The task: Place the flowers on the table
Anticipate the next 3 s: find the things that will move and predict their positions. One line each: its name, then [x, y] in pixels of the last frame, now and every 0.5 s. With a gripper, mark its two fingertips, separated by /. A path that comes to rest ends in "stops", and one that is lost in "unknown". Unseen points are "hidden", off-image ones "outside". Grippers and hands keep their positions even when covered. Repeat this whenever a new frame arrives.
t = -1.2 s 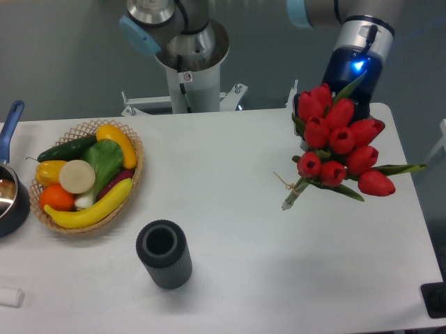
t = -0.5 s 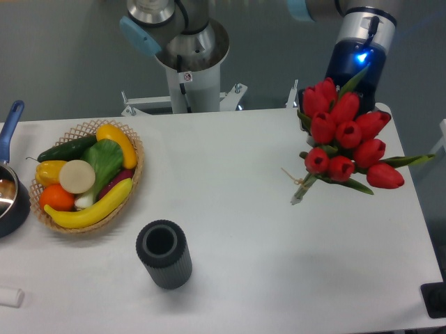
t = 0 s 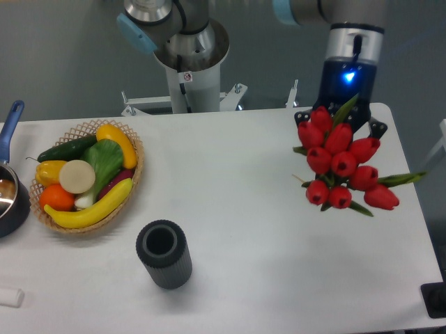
red tulip bouquet: [343, 164] [316, 199] [300, 225] [293, 242] [289, 251] [287, 255] [286, 259]
gripper: [341, 182]/[318, 178] [318, 202]/[298, 198] [315, 216]/[299, 212] [307, 233]/[292, 227] [314, 245]/[279, 230] [309, 249]/[269, 237] [316, 203]/[274, 187]

